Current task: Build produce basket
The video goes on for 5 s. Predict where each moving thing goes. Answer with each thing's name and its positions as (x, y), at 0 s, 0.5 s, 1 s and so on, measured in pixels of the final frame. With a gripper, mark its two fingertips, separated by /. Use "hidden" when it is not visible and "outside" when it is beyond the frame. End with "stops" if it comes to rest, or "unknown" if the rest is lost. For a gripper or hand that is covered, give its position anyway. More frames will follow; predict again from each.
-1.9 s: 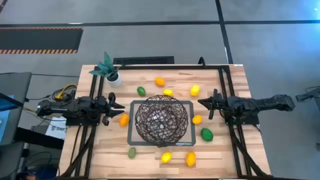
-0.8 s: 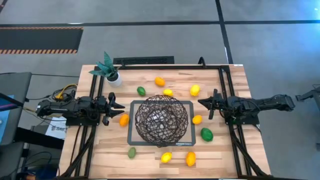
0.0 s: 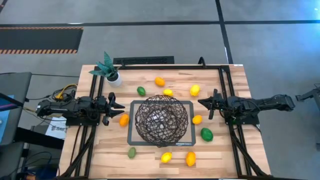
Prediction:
robot's left gripper: (125, 108)/(125, 112) (125, 104)/(125, 107) (124, 100)/(124, 102) (125, 102)/(124, 103) (123, 98)/(123, 100) (116, 94)/(116, 95) (114, 92)/(115, 94) (114, 91)/(116, 93) (117, 92)/(118, 94) (119, 92)/(121, 94) (119, 92)/(121, 94)
robot's right gripper: (198, 101)/(198, 100) (198, 100)/(198, 99) (206, 92)/(206, 91) (207, 92)/(208, 89) (207, 105)/(212, 102) (200, 121)/(206, 120) (198, 129)/(204, 123) (200, 117)/(201, 109) (200, 121)/(200, 113) (197, 123)/(196, 115) (198, 124)/(197, 117)

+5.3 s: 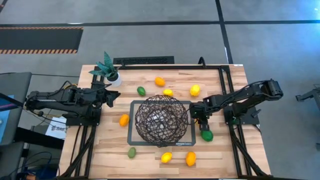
small yellow-orange lemon: (198, 120) hidden (184, 103) (171, 114) (164, 117) (158, 116) (154, 115) stops
robot's left gripper: (119, 92)/(121, 94) (119, 92)/(121, 94) (119, 92)/(121, 94) (118, 97)/(120, 99) (116, 99)/(118, 101) (116, 99)/(118, 101) (122, 106)/(123, 107) (121, 115)/(123, 116) (120, 116)/(125, 120) (123, 119)/(130, 123) (122, 119)/(127, 122)
robot's right gripper: (200, 122)/(200, 118) (195, 112)/(196, 108) (181, 101)/(182, 97) (166, 119)/(169, 112) (162, 117)/(164, 110) (163, 115)/(166, 108) (163, 110)/(165, 100) (173, 102)/(174, 92) (173, 104)/(175, 94) stops

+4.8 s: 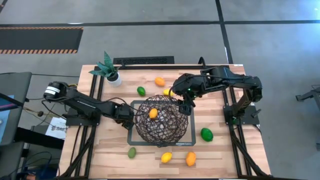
oval orange fruit: hidden hidden (138, 103) (160, 111) (167, 113) (166, 112) (166, 112) (164, 111) stops
robot's left gripper: (122, 121)/(128, 126) (125, 115)/(130, 119) (137, 102)/(140, 107) (164, 109)/(165, 115) (163, 112)/(163, 117) (162, 111)/(162, 117) (161, 106)/(163, 118) (155, 101)/(156, 112) (152, 93)/(152, 104) (138, 91)/(136, 100) (142, 85)/(138, 94)
robot's right gripper: (174, 104)/(176, 94) (174, 104)/(176, 94) (178, 92)/(180, 83) (198, 72)/(198, 72) (202, 74)/(203, 73) (200, 76)/(200, 75) (200, 76)/(200, 75) (200, 76)/(200, 75) (200, 80)/(200, 79) (200, 77)/(200, 76) (197, 75)/(197, 74)

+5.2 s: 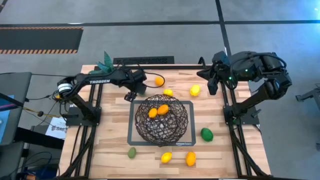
dark green lime: (141, 91) hidden hidden hidden hidden hidden (138, 83) (142, 83) (143, 82) (141, 80) (146, 80)
robot's left gripper: (141, 86)/(137, 94) (144, 86)/(140, 94) (144, 87)/(140, 95) (142, 86)/(140, 92) (150, 78)/(150, 83) (142, 65)/(143, 71) (138, 75)/(137, 81) (144, 79)/(143, 86) (145, 78)/(144, 84) (146, 78)/(145, 85) (146, 75)/(147, 81)
robot's right gripper: (196, 74)/(197, 74) (196, 74)/(196, 74) (196, 78)/(196, 77) (196, 79)/(196, 79) (196, 80)/(196, 79) (194, 75)/(194, 75) (158, 71)/(158, 70) (149, 77)/(151, 72) (148, 84)/(152, 74) (146, 81)/(149, 71) (147, 93)/(149, 82)

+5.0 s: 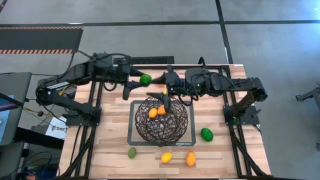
dark green lime: (146, 80) (146, 81) (148, 83) (149, 84) (155, 88) (163, 93) (167, 103) (169, 116) (170, 115) (171, 114) (173, 114)
robot's left gripper: (147, 76)/(147, 82) (147, 77)/(147, 83) (149, 79)/(149, 86) (151, 81)/(151, 87) (152, 79)/(151, 87) (144, 73)/(142, 84) (130, 71)/(130, 81) (133, 75)/(134, 84) (134, 75)/(135, 84) (134, 75)/(136, 84) (127, 80)/(130, 87)
robot's right gripper: (147, 93)/(148, 81) (149, 87)/(152, 76) (148, 83)/(152, 73) (149, 83)/(151, 77) (151, 82)/(151, 80) (155, 85)/(155, 84) (171, 107)/(171, 107) (169, 111)/(169, 111) (171, 108)/(171, 108) (170, 109)/(172, 108) (164, 110)/(167, 105)

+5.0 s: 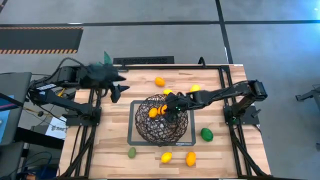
olive green lime: (132, 152) hidden hidden hidden hidden hidden hidden (139, 113) (141, 94) (139, 95) (138, 96)
robot's left gripper: (127, 80)/(130, 87) (116, 116)/(122, 120) (123, 146)/(130, 147) (126, 155)/(133, 157) (127, 153)/(134, 154) (133, 152)/(138, 153) (131, 151)/(134, 152) (138, 111)/(140, 113) (140, 93)/(142, 96) (138, 94)/(140, 97) (138, 95)/(140, 98)
robot's right gripper: (164, 110)/(167, 105) (173, 94)/(174, 87) (183, 87)/(184, 79) (183, 88)/(184, 79) (184, 88)/(185, 80) (184, 88)/(185, 80) (184, 88)/(185, 80) (174, 89)/(174, 82) (152, 102)/(150, 94) (142, 96)/(142, 85) (138, 100)/(137, 89)

